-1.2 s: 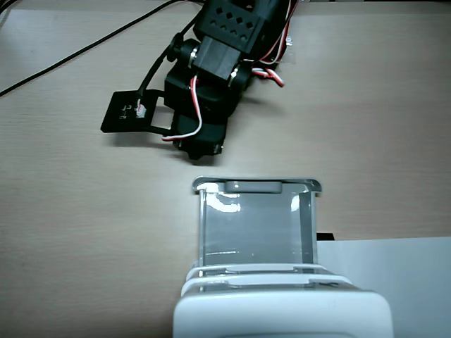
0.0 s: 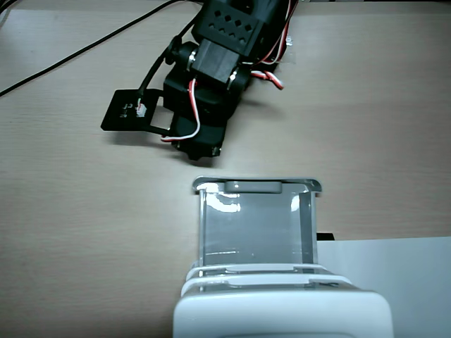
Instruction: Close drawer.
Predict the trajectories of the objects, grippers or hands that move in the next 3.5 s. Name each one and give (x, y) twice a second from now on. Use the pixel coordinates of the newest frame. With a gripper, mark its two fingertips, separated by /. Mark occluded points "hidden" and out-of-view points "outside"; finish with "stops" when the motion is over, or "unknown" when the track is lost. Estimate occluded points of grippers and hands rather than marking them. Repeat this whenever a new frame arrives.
translucent gray plastic drawer: (257, 227) (257, 227) (257, 227) (257, 227) (257, 232) (258, 292) (259, 307) (259, 307)
gripper: (194, 157)/(194, 157) (197, 157)/(197, 157) (222, 154)/(222, 154) (235, 166)/(235, 166) (251, 175)/(251, 175) (252, 242)/(252, 242) (248, 247)/(248, 247) (230, 208)/(230, 208)

